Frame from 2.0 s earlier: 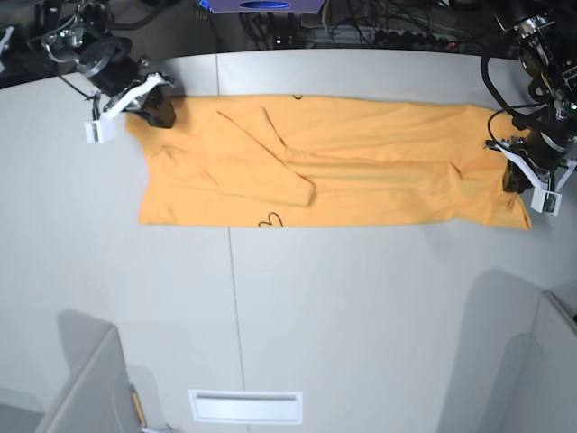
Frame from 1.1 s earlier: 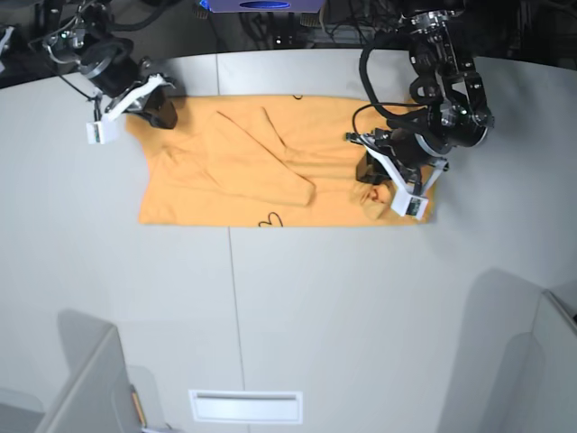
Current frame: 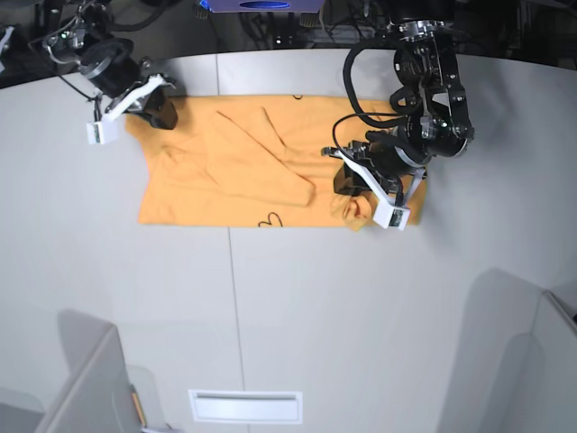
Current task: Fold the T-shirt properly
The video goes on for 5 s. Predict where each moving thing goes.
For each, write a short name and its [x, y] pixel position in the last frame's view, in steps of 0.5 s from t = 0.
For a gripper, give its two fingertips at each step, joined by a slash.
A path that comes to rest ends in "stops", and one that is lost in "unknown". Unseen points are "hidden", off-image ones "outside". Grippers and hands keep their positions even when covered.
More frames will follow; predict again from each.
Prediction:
orange T-shirt: [282, 161] [282, 161] [282, 161] [282, 161] [282, 161] [282, 161] [282, 161] [280, 161] [287, 165] [303, 174] [328, 175]
robot's left gripper: [338, 187]/[334, 186] [337, 182]/[333, 181] [318, 177]/[292, 169] [261, 175]/[228, 157] [427, 193]/[427, 193] [540, 149]/[540, 149] [546, 145]/[546, 145] [545, 145]/[545, 145] [480, 149]/[480, 149] [405, 156]/[405, 156] [406, 161]/[406, 161]
robot's right gripper: [167, 132]/[167, 132] [167, 132]/[167, 132] [167, 132]/[167, 132] [167, 132]/[167, 132] [170, 158]/[169, 158] [139, 179]/[118, 169] [171, 177]/[152, 167] [191, 170]/[176, 164] [168, 189]/[165, 187] [222, 213]/[218, 211] [306, 216]/[300, 216]

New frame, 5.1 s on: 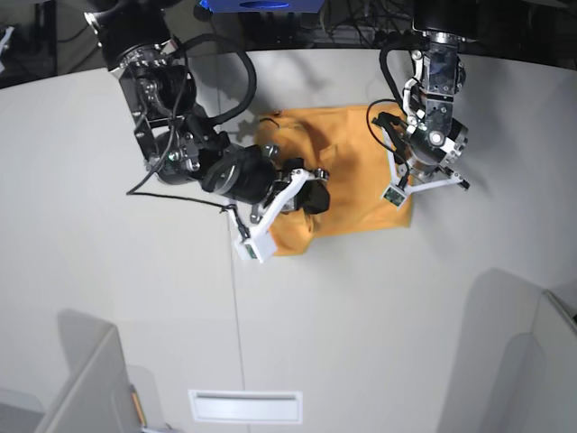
orange T-shirt: [334, 175] [347, 173] [357, 172] [359, 171] stops
robot's left gripper: [407, 162]/[407, 162] [415, 174]/[415, 174] [543, 169]/[543, 169] outside outside outside outside outside outside outside outside
robot's right gripper: [321, 213]/[316, 213] [367, 191]/[361, 192] [386, 189]/[379, 191] [423, 166]/[395, 182] [455, 161]/[424, 181] [342, 219]/[342, 219] [397, 207]/[397, 207] [372, 202]/[372, 202] [326, 183]/[326, 183] [419, 108]/[419, 108] [367, 158]/[367, 158]

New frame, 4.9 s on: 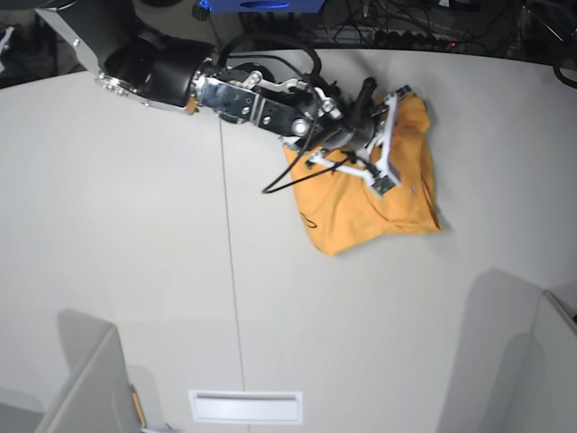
robot's left gripper: outside [561, 122]/[560, 122] [529, 127]/[529, 127] [536, 131]/[515, 133] [474, 152]/[436, 155] [448, 165]/[410, 171] [448, 165]/[410, 171] [432, 166]/[395, 171] stops
robot's right gripper: [389, 143]/[389, 143] [256, 201]/[256, 201] [193, 184]/[193, 184] [194, 184]/[194, 184] [195, 181]/[195, 181] stops

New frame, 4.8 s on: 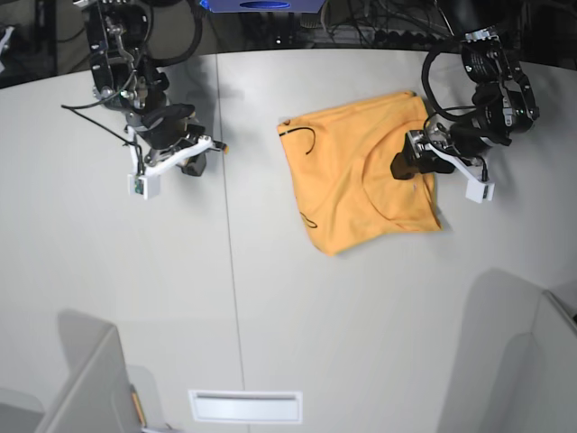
orange T-shirt: [362, 170] [364, 169] [365, 169] [368, 168] [371, 167] [372, 168] [369, 169] [361, 169] [357, 171] [369, 176] [360, 184]
robot's left gripper: [432, 166]/[395, 171] [432, 166]/[395, 171] [433, 166]/[397, 173] [424, 162]/[408, 165] [419, 162]/[415, 164] [420, 162]/[416, 164] [414, 168]/[409, 169] [409, 171]/[404, 171] [394, 197]/[389, 193] [367, 208]/[368, 202] [349, 210]/[350, 204]
robot's right gripper: [195, 177]/[195, 177] [196, 177]/[195, 177] [195, 180]/[195, 180] [195, 180]/[195, 180] [195, 179]/[195, 179] [195, 179]/[195, 179] [196, 169]/[196, 169] [181, 160]/[180, 160] [153, 159]/[153, 159] [140, 125]/[140, 125] [149, 113]/[148, 113]

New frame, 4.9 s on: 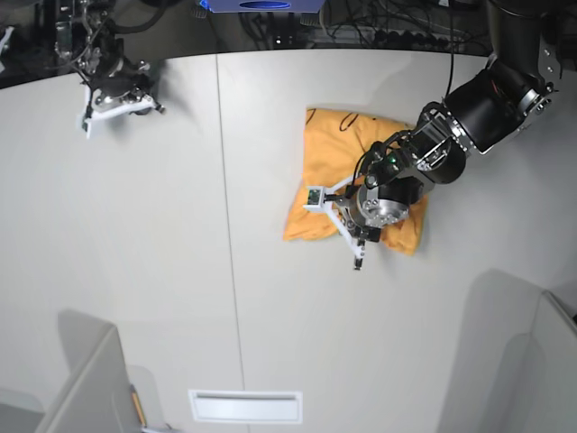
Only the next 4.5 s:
orange T-shirt: [362, 180] [350, 198] [340, 213] [344, 200] [345, 187] stops
robot's left gripper: [351, 208]/[352, 202] [337, 234]/[336, 228] [337, 234]/[336, 228] [338, 241]/[336, 226] [335, 275]/[335, 220] [357, 308]/[351, 250] [436, 247]/[436, 247] [455, 130]/[455, 130] [447, 15]/[447, 15] outside
robot's right gripper: [143, 114]/[143, 114] [148, 116]/[148, 116] [148, 121]/[148, 120] [148, 122]/[148, 122] [149, 122]/[149, 122] [147, 123]/[147, 123] [143, 135]/[143, 135] [148, 67]/[148, 67] outside outside

